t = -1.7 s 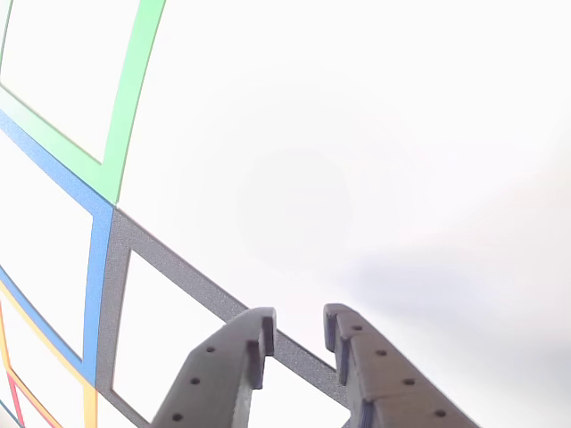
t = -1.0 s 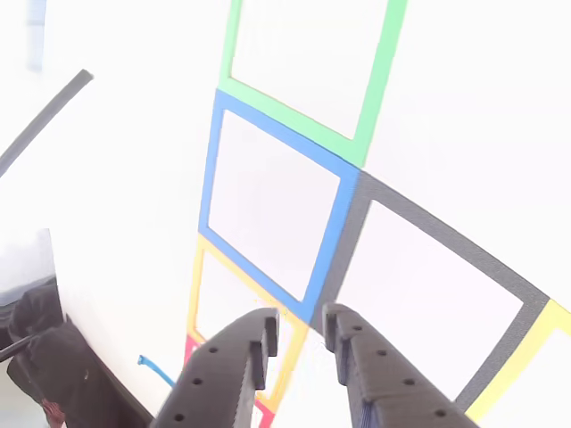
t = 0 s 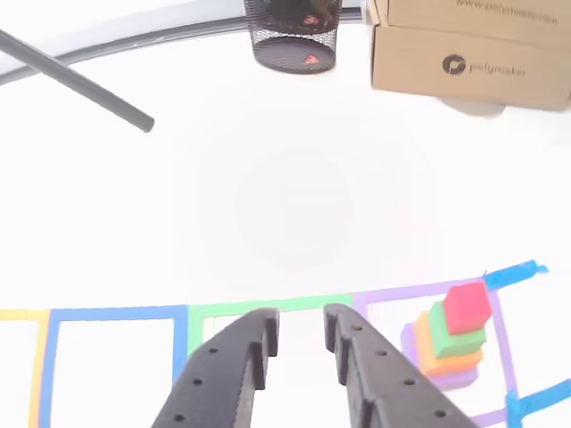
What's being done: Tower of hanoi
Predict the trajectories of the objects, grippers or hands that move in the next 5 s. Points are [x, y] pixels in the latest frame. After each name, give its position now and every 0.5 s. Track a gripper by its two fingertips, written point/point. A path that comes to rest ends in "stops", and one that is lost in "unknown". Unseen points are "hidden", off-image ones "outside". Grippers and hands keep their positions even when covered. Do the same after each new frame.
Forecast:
red cube: [467, 309] [381, 330] [294, 351] [256, 388] [206, 399] [243, 362] [280, 325] stops
green block: [456, 328] [374, 356] [292, 383] [256, 420] [211, 426] [247, 402] [284, 375] [289, 377] [293, 379] [317, 381] [337, 389]
robot gripper: [277, 312]/[326, 309] [139, 329]/[326, 309] [2, 347]/[327, 309] [0, 356]/[327, 309] [0, 358]/[327, 309] [8, 348]/[327, 309] [15, 339]/[327, 309] [95, 325]/[327, 309] [176, 312]/[328, 309] [225, 309]/[331, 309] [231, 309]/[331, 309]

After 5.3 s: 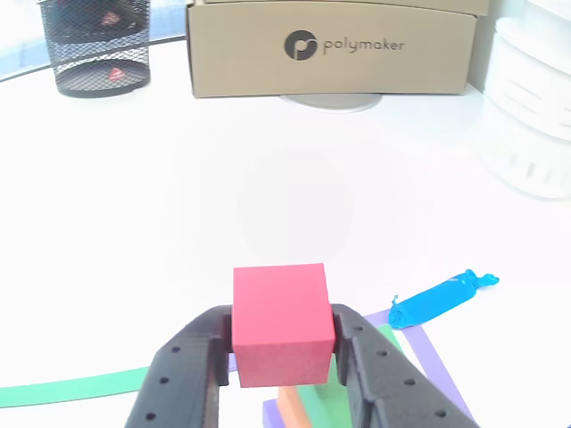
red cube: [282, 325] [282, 325] [282, 325] [282, 325] [282, 325] [282, 325] [282, 325] [274, 328] [246, 388] hidden [137, 296]
green block: [352, 395] [414, 350] [415, 280] [427, 191] [555, 186] hidden hidden hidden [562, 366] [507, 349] [340, 248]
robot gripper: [231, 309]/[331, 309] [231, 309]/[331, 309] [231, 309]/[331, 309] [231, 309]/[331, 309] [231, 309]/[331, 309] [231, 309]/[331, 309] [231, 309]/[331, 309] [179, 311]/[328, 309] [136, 313]/[327, 309] [235, 312]/[327, 309] [274, 312]/[327, 309]

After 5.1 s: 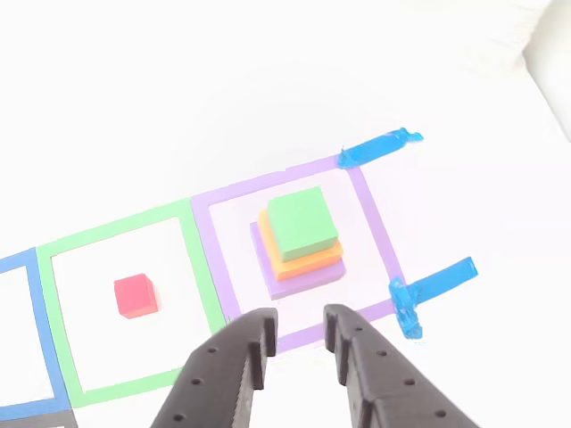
red cube: [137, 296] [97, 275] [50, 384] hidden hidden hidden hidden hidden hidden hidden hidden
green block: [302, 224] [236, 191] [214, 303] [176, 371] [145, 373] [221, 359] [226, 353] [236, 328] [254, 335] [267, 334] [267, 334]
robot gripper: [275, 312]/[327, 309] [275, 312]/[327, 309] [110, 318]/[327, 309] [19, 339]/[327, 309] [1, 351]/[327, 309] [8, 342]/[327, 309] [38, 332]/[327, 309] [86, 320]/[327, 309] [133, 313]/[327, 309] [194, 309]/[328, 309] [194, 309]/[328, 309]

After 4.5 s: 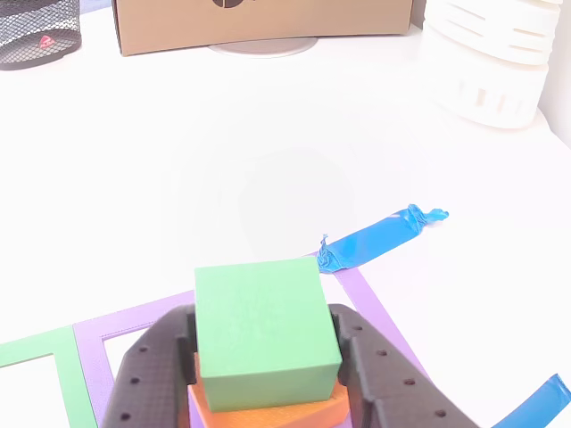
red cube: hidden hidden hidden [140, 364] hidden [357, 268] [443, 319] [529, 358] [556, 350] hidden hidden
green block: [267, 334] [267, 334] [267, 334] [267, 334] [267, 334] [267, 334] [267, 334] [267, 334] [266, 332] [265, 327] [251, 369]
robot gripper: [194, 309]/[328, 309] [194, 309]/[328, 309] [194, 309]/[328, 309] [194, 309]/[328, 309] [194, 309]/[328, 309] [194, 309]/[328, 309] [194, 309]/[328, 309] [194, 309]/[328, 309] [187, 310]/[328, 309] [168, 311]/[328, 309] [123, 316]/[328, 309]

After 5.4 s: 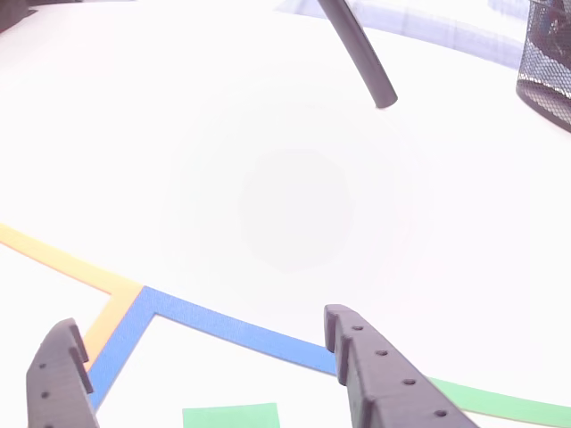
red cube: hidden [377, 358] [325, 289] [249, 205] [207, 267] [179, 377] [190, 378] [201, 378] [204, 362] [209, 336] [240, 332]
green block: [235, 426] [142, 348] [96, 268] [72, 215] [28, 259] hidden hidden hidden hidden hidden hidden
robot gripper: [73, 322]/[327, 309] [217, 315]/[327, 309] [274, 312]/[327, 309] [238, 313]/[327, 309] [89, 320]/[327, 309] [54, 326]/[327, 309] [55, 326]/[327, 309] [55, 326]/[327, 309] [65, 324]/[327, 309] [91, 319]/[327, 309] [118, 315]/[327, 309]

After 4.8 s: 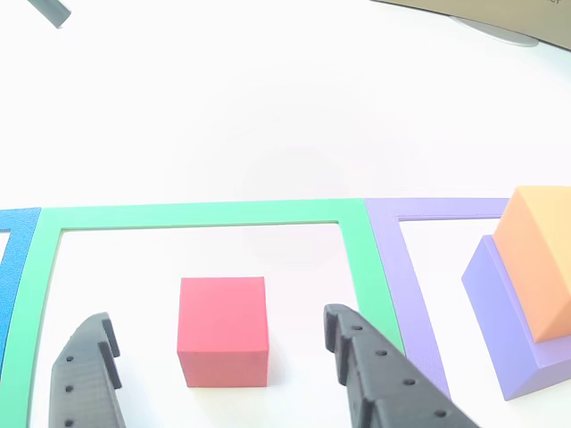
red cube: [224, 332] [263, 333] [274, 336] [281, 338] stops
green block: hidden hidden hidden hidden hidden [88, 351] [200, 275] [273, 255] [282, 322] [273, 356] [251, 337]
robot gripper: [106, 317]/[327, 309] [137, 313]/[327, 309] [197, 311]/[327, 309] [234, 309]/[327, 309] stops

